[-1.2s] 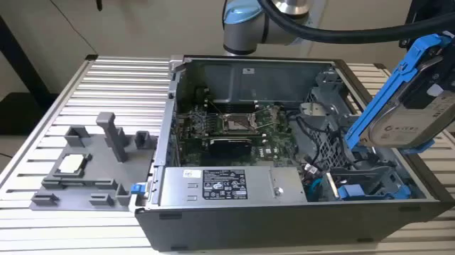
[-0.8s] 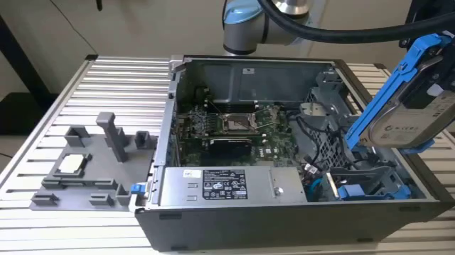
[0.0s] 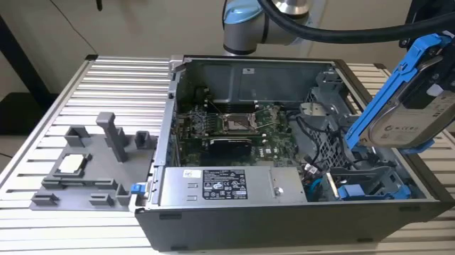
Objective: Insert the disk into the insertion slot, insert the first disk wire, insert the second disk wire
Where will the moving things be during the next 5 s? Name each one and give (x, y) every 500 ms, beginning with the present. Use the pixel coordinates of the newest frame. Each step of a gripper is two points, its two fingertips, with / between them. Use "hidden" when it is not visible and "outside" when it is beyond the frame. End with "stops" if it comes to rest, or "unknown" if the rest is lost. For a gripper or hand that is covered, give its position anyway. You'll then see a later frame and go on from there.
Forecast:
hard disk in blue caddy: (411, 99) (409, 103) (407, 106) (406, 109) (404, 113) (402, 117) (400, 122) (398, 126) (396, 130) (395, 133) (393, 136)
gripper: (400, 92)/(413, 104) (399, 95)/(411, 108) (397, 100)/(408, 113) (395, 103)/(407, 116) (394, 106)/(405, 119) (392, 108)/(403, 121) (391, 111)/(402, 124) (391, 117)/(401, 130) (391, 124)/(402, 138) (391, 127)/(402, 141) (390, 128)/(401, 142)

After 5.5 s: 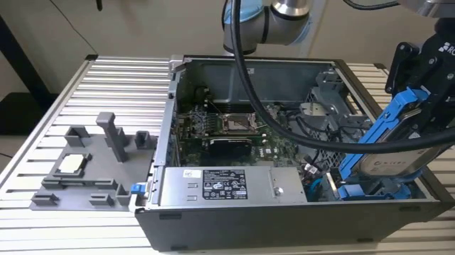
hard disk in blue caddy: (391, 139) (389, 141) (387, 143) (385, 146) (383, 148) (381, 151) (379, 153) (377, 156) (375, 159) (373, 163) (371, 166)
gripper: (389, 131)/(399, 145) (386, 134)/(397, 148) (384, 136)/(394, 150) (380, 136)/(390, 150) (378, 137)/(387, 150) (376, 138)/(384, 151) (374, 141)/(382, 154) (373, 143)/(382, 156) (370, 147)/(379, 160) (368, 151)/(375, 164) (365, 155)/(372, 167)

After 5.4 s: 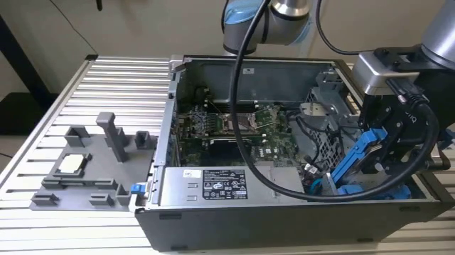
hard disk in blue caddy: (370, 169) (369, 170) (368, 172) (366, 176) (364, 179) (362, 183) stops
gripper: (363, 157)/(370, 170) (360, 161)/(367, 173) (360, 161)/(367, 174) (359, 159)/(368, 176) (360, 157)/(370, 174) (359, 155)/(371, 175) (365, 146)/(378, 168) (370, 139)/(384, 161) (372, 134)/(385, 156) (372, 131)/(385, 153) (371, 128)/(384, 150)

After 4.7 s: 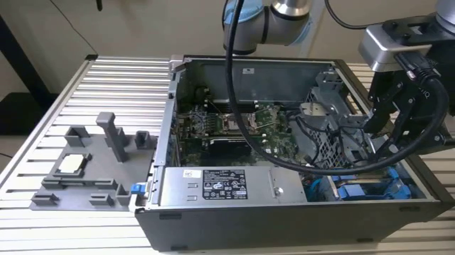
gripper: (372, 130)/(384, 151) (372, 128)/(384, 149) (375, 128)/(388, 149) (378, 126)/(392, 147) (378, 124)/(392, 145) (376, 125)/(391, 145) (377, 125)/(392, 146) (378, 125)/(393, 145) (379, 127)/(391, 144) (382, 133)/(386, 138) (383, 133)/(386, 138)

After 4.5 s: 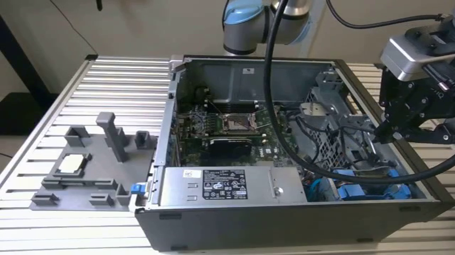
gripper: (382, 133)/(386, 138) (383, 133)/(386, 138) (383, 134)/(386, 139) (384, 137)/(387, 142) (386, 140)/(389, 144) (389, 142)/(392, 147) (388, 145)/(391, 150) (386, 148)/(389, 153) (383, 152)/(386, 156) (382, 155)/(385, 160) (382, 159)/(385, 164)

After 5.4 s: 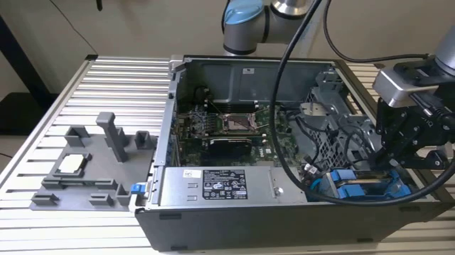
gripper: (381, 160)/(385, 165) (380, 163)/(384, 167) (381, 163)/(384, 168) (382, 164)/(385, 169) (382, 164)/(385, 169) (380, 166)/(383, 171) (379, 167)/(382, 172) (378, 165)/(383, 173) (386, 157)/(391, 166) (393, 149)/(398, 158) (396, 144)/(402, 153)

